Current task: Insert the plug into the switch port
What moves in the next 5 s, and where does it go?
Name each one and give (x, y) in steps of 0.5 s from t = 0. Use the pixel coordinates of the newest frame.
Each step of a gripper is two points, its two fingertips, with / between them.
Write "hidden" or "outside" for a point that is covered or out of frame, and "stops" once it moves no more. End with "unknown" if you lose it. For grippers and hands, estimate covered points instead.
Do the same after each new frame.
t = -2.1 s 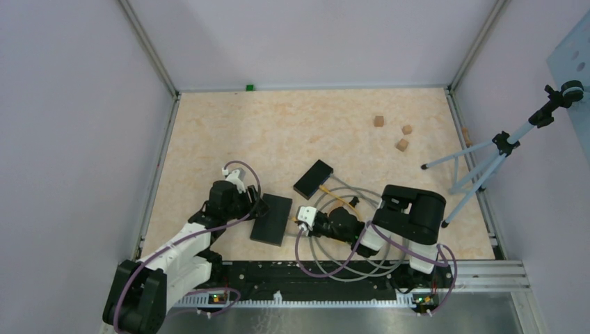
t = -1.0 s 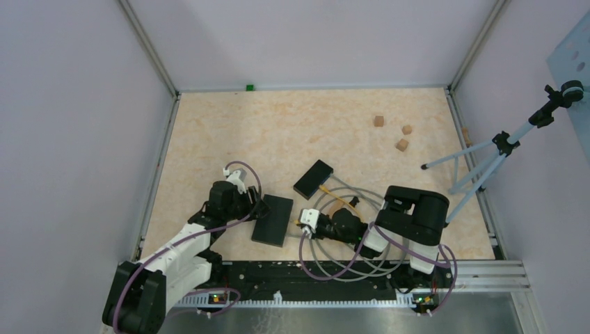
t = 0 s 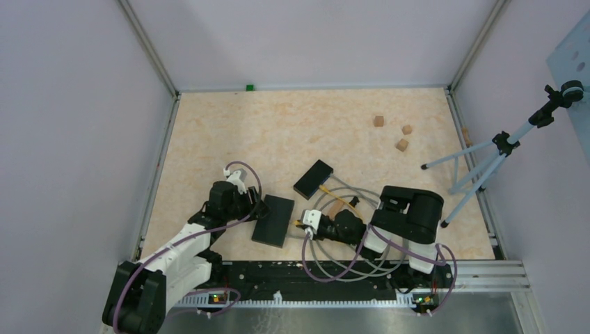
large black network switch: (273, 221) (273, 221) (274, 221) (275, 221) (275, 220) (275, 218) (269, 213) (262, 208) (263, 209) (266, 211) (271, 215)
robot's left gripper: (261, 210)/(271, 209) (261, 212)/(270, 210) (261, 213)/(270, 212) (262, 214)/(271, 213) (263, 213)/(271, 212) (263, 210)/(272, 209) (257, 204)/(266, 203) (253, 201)/(262, 199) (253, 202)/(265, 200) (255, 203)/(267, 202) (258, 207)/(270, 205)
robot's right gripper: (297, 222)/(297, 221) (297, 222)/(297, 221) (297, 222)/(298, 221) (298, 223)/(299, 221) (298, 221)/(299, 220) (299, 220)/(299, 219) (290, 213)/(291, 212) (287, 212)/(287, 210) (289, 213)/(289, 211) (290, 215)/(290, 213) (295, 219)/(295, 218)

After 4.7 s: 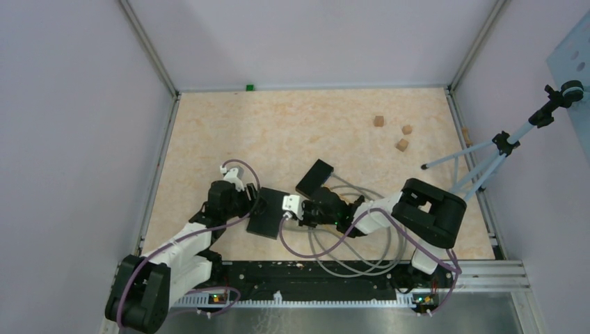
robot's right gripper: (292, 217)/(293, 216) (298, 222)/(298, 221) (305, 226)/(305, 225) (300, 225)/(300, 224) (299, 223)/(299, 222) (299, 223)/(300, 222) (299, 223)/(300, 222) (299, 222)/(299, 220) (297, 223)/(298, 222) (297, 222)/(298, 220) (294, 217)/(295, 216)

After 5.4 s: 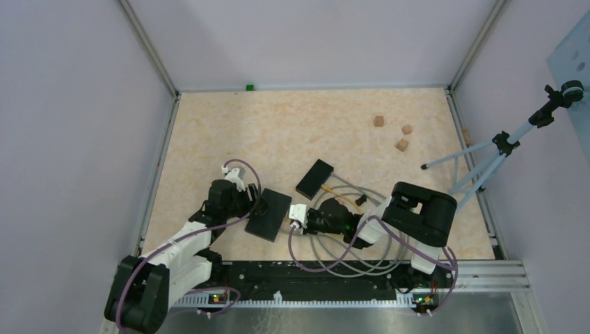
robot's left gripper: (258, 207)/(271, 205) (257, 207)/(271, 206) (259, 209)/(273, 207) (258, 210)/(273, 207) (259, 210)/(273, 208) (261, 211)/(273, 209) (262, 211)/(274, 209) (260, 209)/(272, 208) (260, 203)/(271, 204) (264, 195)/(276, 196) (262, 200)/(278, 202)
robot's right gripper: (290, 221)/(290, 220) (291, 223)/(291, 221) (296, 221)/(296, 219) (302, 218)/(302, 217) (297, 218)/(297, 217) (297, 219)/(297, 218) (298, 220)/(298, 219) (294, 214)/(294, 213) (289, 209)/(289, 208) (289, 203)/(290, 202) (292, 206)/(292, 205)

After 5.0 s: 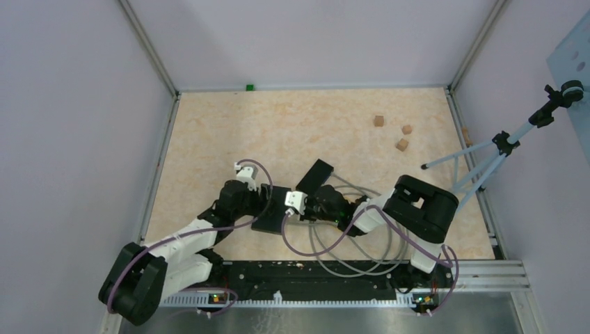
robot's left gripper: (261, 201)/(278, 203) (249, 175)/(271, 176) (246, 198)/(268, 195) (252, 209)/(270, 206) (254, 204)/(270, 203) (252, 203)/(273, 203) (256, 200)/(278, 200) (250, 198)/(272, 198) (245, 192)/(267, 191) (239, 191)/(262, 192) (238, 192)/(261, 193)
robot's right gripper: (292, 207)/(293, 206) (292, 211)/(292, 209) (291, 214)/(293, 208) (295, 212)/(295, 211) (288, 208)/(288, 207) (288, 209)/(288, 208) (298, 218)/(298, 216) (299, 208)/(305, 198) (322, 204)/(336, 197) (311, 240)/(328, 229) (319, 238)/(325, 234)

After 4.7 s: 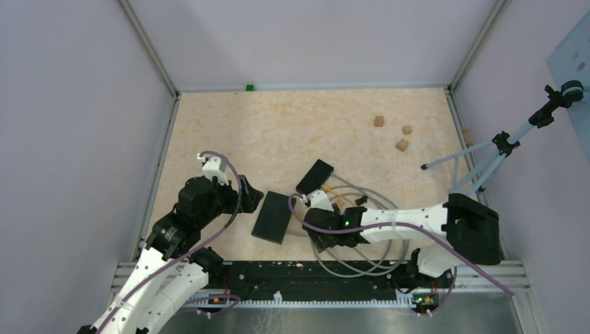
large black network switch: (274, 218) (263, 207) (258, 195) (258, 195) (258, 195) (262, 195) (266, 194) stops
small black box: (314, 179) (313, 171) (309, 159) stops
yellow cable with plug: (334, 215) (329, 205) (325, 190) stops
coiled grey cable: (355, 231) (348, 220) (343, 204) stops
robot's left gripper: (238, 192)/(261, 193) (238, 192)/(261, 193) (235, 192)/(259, 191) (240, 196)/(263, 190) (237, 190)/(256, 181) (249, 194)/(262, 189) (253, 194)/(263, 191) (253, 196)/(267, 191) (247, 195)/(265, 189) (254, 192)/(271, 189) (258, 189)/(267, 187)
robot's right gripper: (318, 241)/(335, 231) (312, 230)/(313, 229) (304, 208)/(315, 199) (301, 207)/(305, 194) (286, 215)/(286, 202) (285, 208)/(285, 204) (283, 207)/(283, 206) (284, 208)/(285, 203) (301, 191)/(302, 182) (292, 193)/(294, 186) (291, 192)/(292, 191)

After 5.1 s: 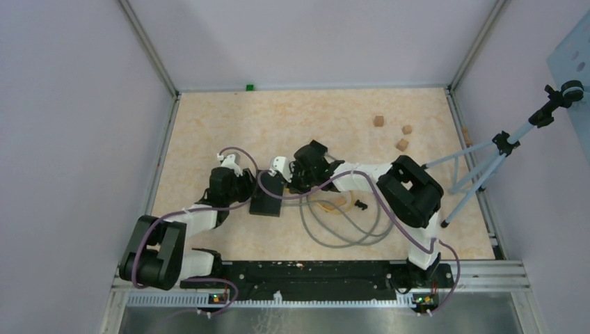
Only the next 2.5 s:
robot's left gripper: (256, 189)/(265, 187) (246, 185)/(266, 180) (239, 185)/(261, 181) (242, 190)/(264, 187) (233, 174)/(257, 174) (226, 176)/(251, 178)
robot's right gripper: (290, 192)/(290, 191) (300, 188)/(305, 177) (327, 172)/(335, 165) (321, 164)/(324, 161) (332, 148)/(351, 141) (384, 170)/(407, 173)

